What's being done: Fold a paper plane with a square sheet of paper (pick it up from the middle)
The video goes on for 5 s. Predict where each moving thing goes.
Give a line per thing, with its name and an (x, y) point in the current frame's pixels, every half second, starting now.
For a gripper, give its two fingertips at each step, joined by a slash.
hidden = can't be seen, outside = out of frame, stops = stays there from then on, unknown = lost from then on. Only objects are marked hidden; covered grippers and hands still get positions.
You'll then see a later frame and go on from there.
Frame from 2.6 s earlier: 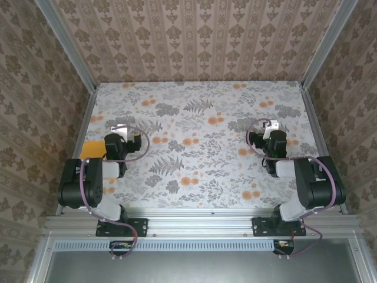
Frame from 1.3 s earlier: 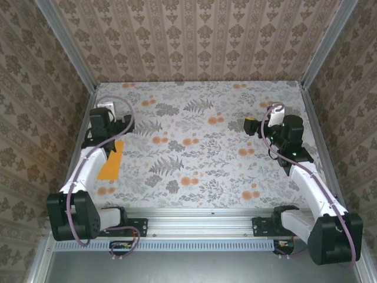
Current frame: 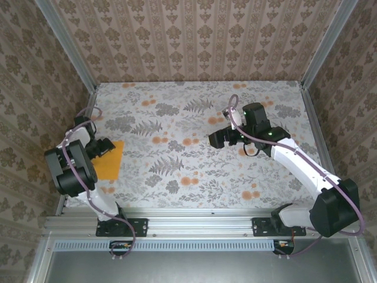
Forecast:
orange square paper sheet: (100, 160) (102, 158) (115, 154) (130, 155) (151, 156) (175, 157) (175, 157) (175, 157) (178, 159) (193, 160) (202, 158)
robot's left gripper: (93, 164)/(109, 152) (97, 162)/(113, 151) (110, 158)/(127, 148) (125, 158)/(143, 149) (146, 162)/(163, 151) (170, 161)/(185, 148) (180, 157)/(195, 144) (156, 157)/(176, 157) (164, 160)/(183, 158) (179, 166)/(197, 159) (185, 161)/(203, 155)
robot's right gripper: (209, 138)/(223, 131) (207, 136)/(222, 130) (206, 136)/(221, 130) (207, 137)/(222, 131) (212, 142)/(227, 136) (218, 145)/(233, 142) (220, 147)/(234, 144) (221, 149)/(235, 147) (215, 155)/(229, 152) (216, 156)/(230, 154) (217, 158)/(233, 156)

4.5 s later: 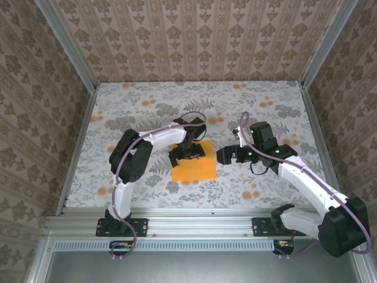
orange square paper sheet: (193, 160) (202, 158) (202, 158) (202, 158) (202, 158) (202, 158) (202, 158) (201, 156) (197, 153) (189, 146) (194, 153)
robot's left gripper: (178, 166)/(197, 159) (185, 162)/(204, 155) (162, 145)/(182, 144) (153, 152)/(171, 151) (153, 157)/(171, 156) (153, 160)/(170, 159) (154, 162)/(171, 161) (155, 162)/(172, 161) (155, 163)/(173, 162) (150, 151)/(167, 148) (164, 149)/(178, 144)
robot's right gripper: (216, 156)/(230, 154) (217, 158)/(234, 156) (204, 155)/(223, 153) (194, 156)/(214, 154) (191, 156)/(211, 153) (192, 160)/(211, 156) (193, 159)/(210, 157) (194, 158)/(208, 156) (195, 154)/(202, 153) (183, 141)/(188, 141) (194, 154)/(198, 155)

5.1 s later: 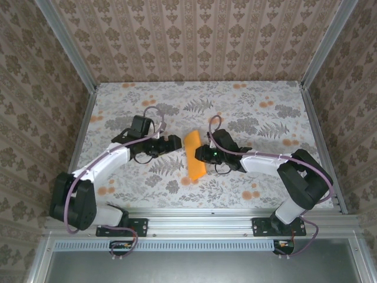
orange square paper sheet: (195, 154) (199, 161) (199, 161) (199, 162) (199, 162) stops
robot's left gripper: (168, 151)/(181, 146) (184, 159)/(191, 156) (191, 159)/(194, 158) (191, 161)/(194, 160) (191, 162)/(194, 161) (191, 161)/(195, 160) (187, 154)/(192, 153) (180, 152)/(186, 150) stops
robot's right gripper: (195, 154)/(199, 155) (200, 161)/(203, 162) (200, 161)/(203, 162) (199, 161)/(205, 163) (200, 156)/(208, 157) (201, 158)/(207, 158) (202, 161)/(208, 160) stops

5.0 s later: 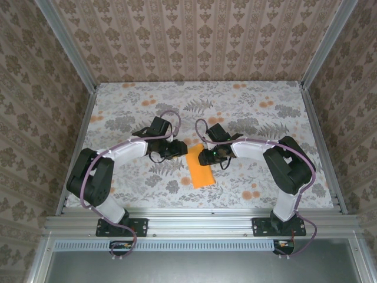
robot's left gripper: (181, 155)/(186, 153) (184, 158)/(190, 156) (187, 161)/(192, 159) (190, 161)/(194, 160) (192, 163)/(194, 162) stops

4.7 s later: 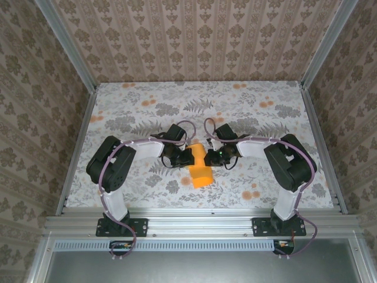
robot's right gripper: (205, 164)/(207, 164) (202, 158)/(204, 158) (203, 159)/(205, 159) (209, 155)/(210, 155) (202, 151)/(203, 152) (208, 149)/(209, 149) (202, 146)/(204, 146) (203, 146)/(204, 146) (207, 142)/(209, 142) (206, 149)/(207, 149) (207, 165)/(208, 165)

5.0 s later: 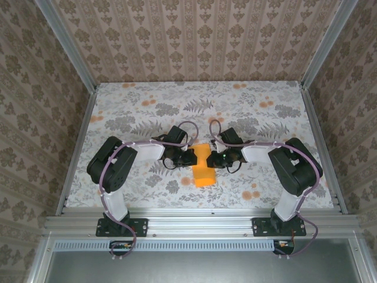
robot's right gripper: (207, 165)/(208, 165) (213, 174)/(215, 174) (205, 165)/(206, 165) (205, 176)/(206, 176) (214, 185)/(215, 185) (202, 173)/(204, 173) (207, 187)/(208, 187) (213, 188)/(214, 188) (202, 178)/(204, 179) (211, 187)/(213, 187) (206, 172)/(209, 173)

